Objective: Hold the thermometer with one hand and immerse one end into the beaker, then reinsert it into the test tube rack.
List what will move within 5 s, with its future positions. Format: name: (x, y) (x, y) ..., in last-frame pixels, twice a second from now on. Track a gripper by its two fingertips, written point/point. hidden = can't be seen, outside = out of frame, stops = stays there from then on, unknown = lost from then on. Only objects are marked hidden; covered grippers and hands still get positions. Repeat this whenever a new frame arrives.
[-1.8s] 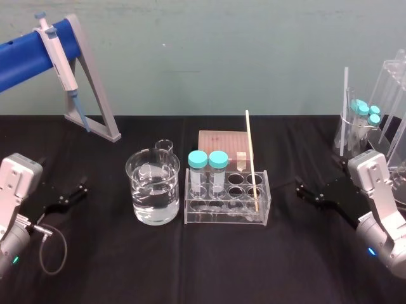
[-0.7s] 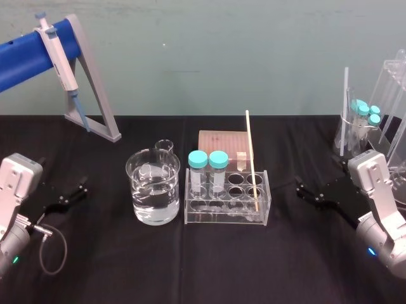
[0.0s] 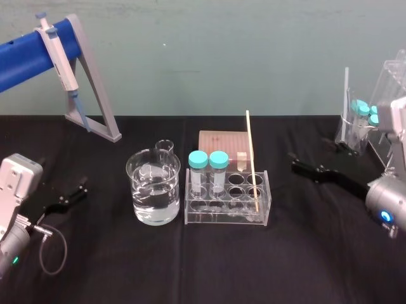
thin wooden stick (thermometer): (252, 161) (252, 161) (252, 161) (252, 161) (252, 161) (252, 161) (251, 160) (254, 148) (258, 111) (225, 73) (165, 101)
robot's right gripper: (287, 153)/(318, 141) (260, 149)/(285, 142) (250, 141)/(274, 137) (238, 141)/(263, 137) (231, 144)/(252, 140) (236, 145)/(246, 143) (241, 145)/(243, 144) (247, 138)/(248, 138) (250, 97)/(252, 96) (215, 58)/(218, 56) (157, 86)/(160, 84)

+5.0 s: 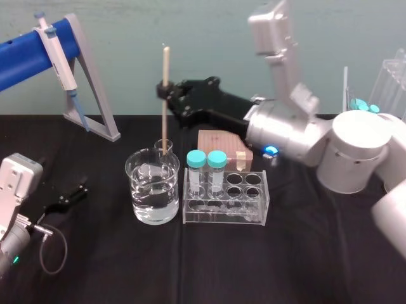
thin wooden stick (thermometer): (165, 101) (156, 123) (151, 144) (156, 153) stops
robot's right gripper: (157, 86)/(160, 84) (140, 118)/(142, 117) (141, 132)/(143, 130) (145, 137)/(147, 135) stops

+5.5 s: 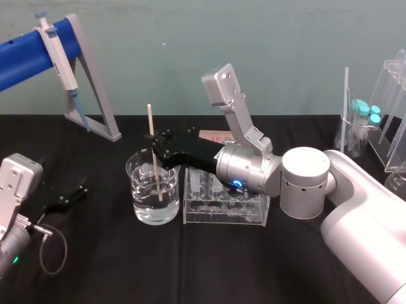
thin wooden stick (thermometer): (155, 153) (155, 153) (155, 138) (165, 100) (210, 59) (234, 72) (250, 99) (266, 125) (261, 136) (256, 146) (252, 155)
robot's right gripper: (145, 137)/(147, 135) (144, 137)/(147, 135) (144, 132)/(146, 130) (157, 86)/(159, 84) (204, 35)/(206, 34) (268, 42)/(270, 41) (275, 88)/(277, 87) (259, 111)/(261, 109) (247, 120)/(249, 119) (243, 136)/(245, 134) (245, 142)/(247, 141)

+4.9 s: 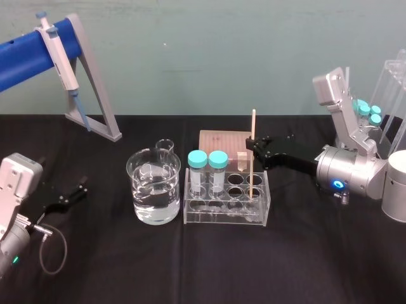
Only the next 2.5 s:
thin wooden stick (thermometer): (252, 154) (250, 158) (246, 161) stops
robot's right gripper: (245, 141)/(247, 140) (242, 145)/(248, 142) (237, 145)/(253, 135) (277, 117)/(310, 108) (288, 147)/(321, 143) (278, 160)/(311, 155)

